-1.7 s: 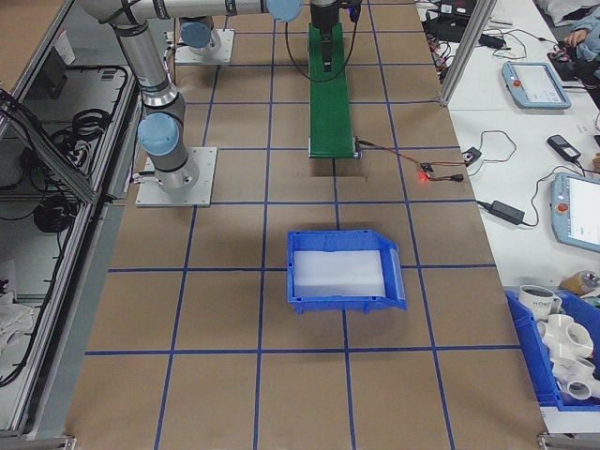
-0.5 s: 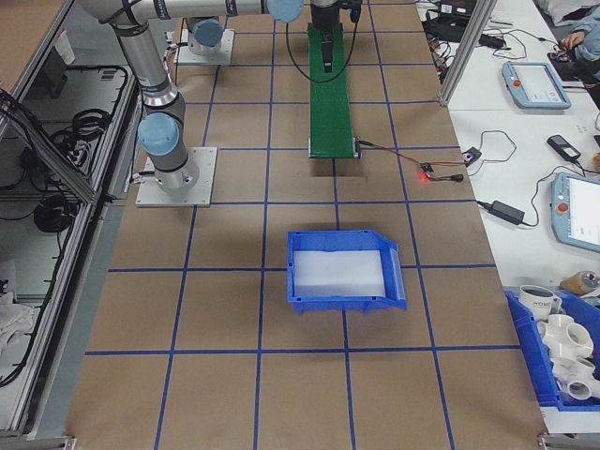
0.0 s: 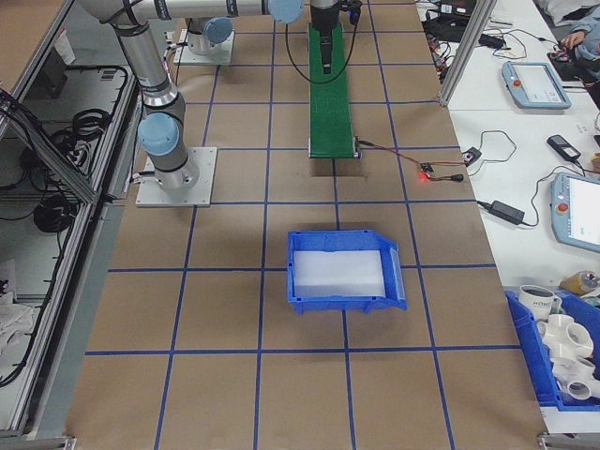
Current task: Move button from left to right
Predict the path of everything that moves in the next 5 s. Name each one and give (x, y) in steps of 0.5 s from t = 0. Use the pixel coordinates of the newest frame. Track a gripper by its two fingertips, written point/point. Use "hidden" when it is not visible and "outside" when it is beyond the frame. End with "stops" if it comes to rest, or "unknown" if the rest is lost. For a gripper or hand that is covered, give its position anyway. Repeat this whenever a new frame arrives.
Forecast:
robot's left gripper: outside outside outside outside outside outside outside outside outside outside (344, 2)/(344, 2)

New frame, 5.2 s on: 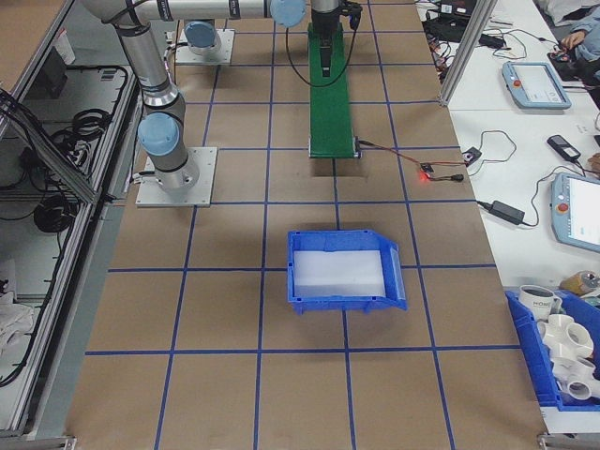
robot's left gripper: (340, 12)/(340, 12) (337, 17)/(337, 17) (333, 23)/(333, 23) (334, 15)/(333, 26) (326, 5)/(328, 16) outside outside outside stops
robot's right gripper: (329, 61)/(327, 77) (329, 64)/(327, 80) (329, 65)/(327, 81) (329, 65)/(327, 82) (328, 65)/(327, 82) (330, 64)/(330, 81) (341, 68)/(343, 87) (346, 74)/(348, 95) (344, 70)/(346, 92) (341, 66)/(343, 88) (339, 74)/(340, 96)

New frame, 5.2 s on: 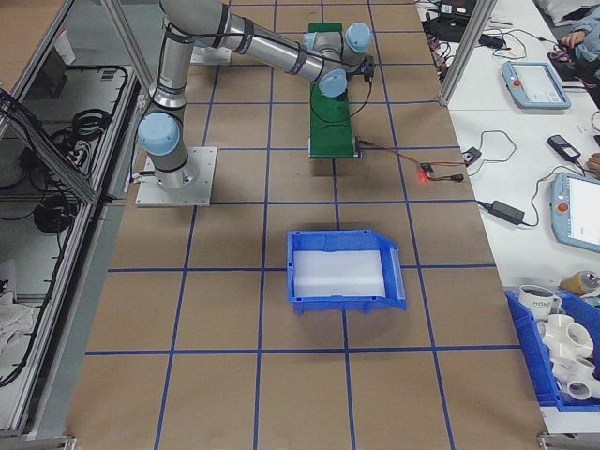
green push button: hidden (337, 105) (344, 105) (352, 120) (361, 149) (352, 191) (343, 233) (336, 264) (334, 269) (333, 274) (331, 274)
robot's right gripper: (339, 77)/(339, 99) (334, 102)/(334, 102) (336, 106)/(336, 106) (354, 109)/(354, 109) (358, 142)/(358, 142) (336, 198)/(336, 198) (326, 239)/(326, 239) (329, 260)/(329, 260) (328, 267)/(329, 272) (324, 261)/(329, 280) (322, 256)/(328, 283)

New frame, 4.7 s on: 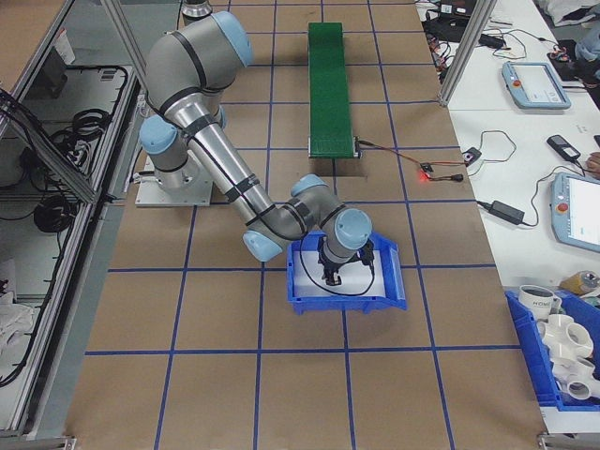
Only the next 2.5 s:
robot's right gripper: (323, 259)/(328, 281) (322, 253)/(329, 282) (328, 223)/(334, 253) (343, 138)/(347, 162) (343, 69)/(345, 88) (337, 51)/(338, 70)

